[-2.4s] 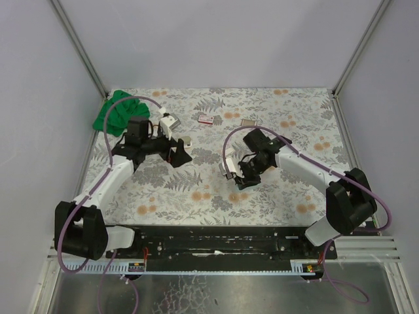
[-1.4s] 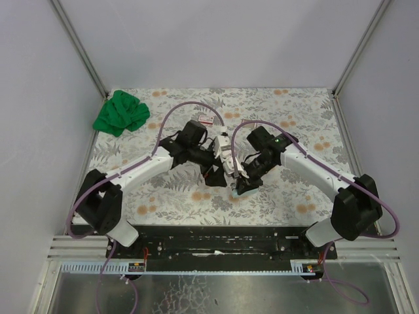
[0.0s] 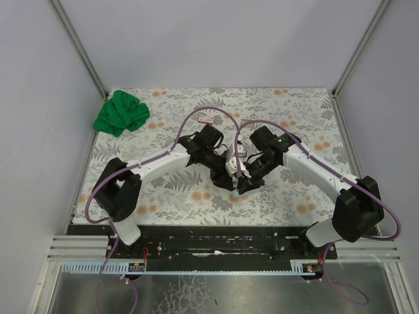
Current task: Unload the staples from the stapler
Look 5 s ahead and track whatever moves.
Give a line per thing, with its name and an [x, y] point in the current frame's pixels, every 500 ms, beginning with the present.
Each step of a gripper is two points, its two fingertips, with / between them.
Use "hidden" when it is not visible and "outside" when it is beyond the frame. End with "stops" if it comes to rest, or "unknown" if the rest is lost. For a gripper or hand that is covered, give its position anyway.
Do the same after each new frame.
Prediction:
light blue stapler: [244, 190] [243, 187] [242, 182] [240, 178] [240, 175] [240, 173] [240, 171] [243, 170] [245, 168] [247, 163] [252, 160]
robot's left gripper: [233, 184]/[234, 190] [234, 188]/[234, 188] [234, 187]/[234, 187] [230, 178]/[230, 178] [235, 171]/[235, 171] [238, 171]/[238, 171] [238, 167]/[238, 167] [234, 167]/[235, 167] [233, 166]/[233, 166] [227, 161]/[230, 162] [223, 152]/[230, 157]
robot's right gripper: [239, 193]/[238, 190] [240, 194]/[239, 191] [241, 194]/[238, 188] [242, 188]/[238, 172] [239, 177]/[238, 158] [240, 178]/[240, 163] [243, 174]/[243, 165] [246, 175]/[246, 167] [248, 174]/[248, 165] [249, 167]/[249, 157] [248, 165]/[248, 156]

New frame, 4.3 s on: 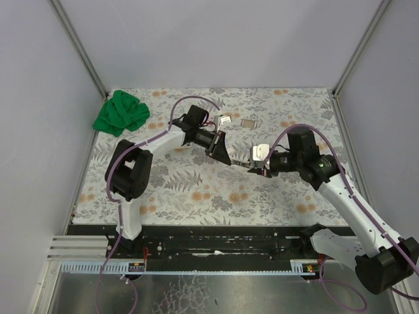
light blue stapler: [245, 165] [251, 159] [254, 162] [255, 163] [255, 162] [255, 162] [254, 162] [252, 162] [252, 162] [253, 161] [255, 161]
robot's left gripper: [231, 163]/[232, 163] [225, 159]/[229, 162] [226, 129]/[234, 138] [237, 144]/[248, 154] [238, 152]/[250, 161] [241, 157]/[252, 164] [241, 156]/[251, 162] [232, 150]/[242, 153] [227, 141]/[240, 145] [241, 148]/[251, 154] [243, 156]/[252, 162]

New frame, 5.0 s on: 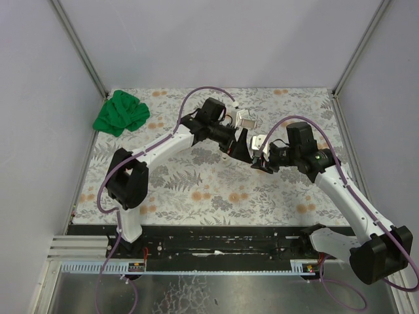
light blue stapler: [255, 161] [251, 156] [247, 152] [238, 143] [236, 138] [236, 140] [238, 141] [239, 142] [244, 143] [233, 136] [233, 141]
robot's left gripper: [243, 156]/[251, 162] [245, 159]/[248, 161] [242, 154]/[244, 156] [230, 140]/[234, 141] [229, 140]/[233, 142] [229, 141]/[233, 143] [223, 135]/[227, 136] [220, 136]/[223, 136] [224, 136]/[226, 137] [223, 135]/[225, 135] [226, 139]/[228, 140]
robot's right gripper: [251, 166]/[252, 158] [251, 166]/[252, 158] [250, 170]/[253, 150] [241, 159]/[253, 144] [234, 145]/[251, 141] [236, 144]/[250, 143] [249, 144]/[256, 145] [254, 145]/[261, 145] [257, 140]/[265, 136] [261, 144]/[273, 137] [249, 134]/[262, 114]

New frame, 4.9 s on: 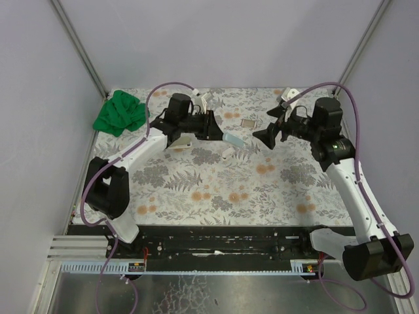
light blue stapler: [233, 139] [236, 149] [234, 147] stops
robot's left gripper: [225, 138]/[227, 139] [229, 147]/[232, 148] [230, 145]/[233, 147] [226, 145]/[230, 146] [224, 142]/[227, 143] [223, 137]/[225, 138] stops
robot's right gripper: [252, 133]/[266, 114] [228, 141]/[240, 123] [228, 142]/[242, 127] [236, 144]/[250, 130] [249, 152]/[260, 140] [247, 148]/[257, 137] [241, 152]/[250, 137] [239, 154]/[247, 139] [237, 155]/[244, 141] [239, 157]/[245, 144] [242, 157]/[249, 142]

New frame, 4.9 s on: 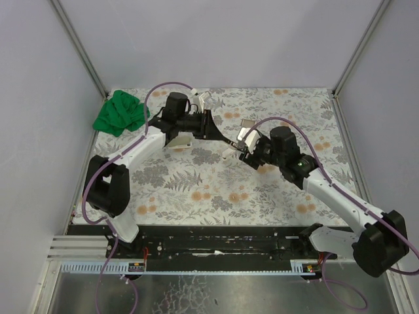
light blue stapler: [237, 146] [238, 146] [238, 148] [230, 153] [230, 156] [235, 159] [250, 153] [265, 146] [280, 139] [287, 138] [286, 141]
robot's left gripper: [222, 138]/[224, 138] [223, 137]/[224, 137] [223, 138]/[225, 138] [220, 138]/[225, 138] [216, 136]/[225, 136] [204, 128]/[214, 128] [183, 123]/[194, 125] [166, 144]/[177, 151] [165, 154]/[175, 163] stops
robot's right gripper: [241, 157]/[248, 142] [243, 159]/[249, 147] [245, 156]/[248, 148] [244, 162]/[247, 154] [245, 166]/[247, 158] [251, 166]/[252, 158] [269, 154]/[269, 147] [285, 146]/[285, 139] [298, 139]/[298, 133] [304, 137]/[303, 131] [303, 140]/[302, 134]

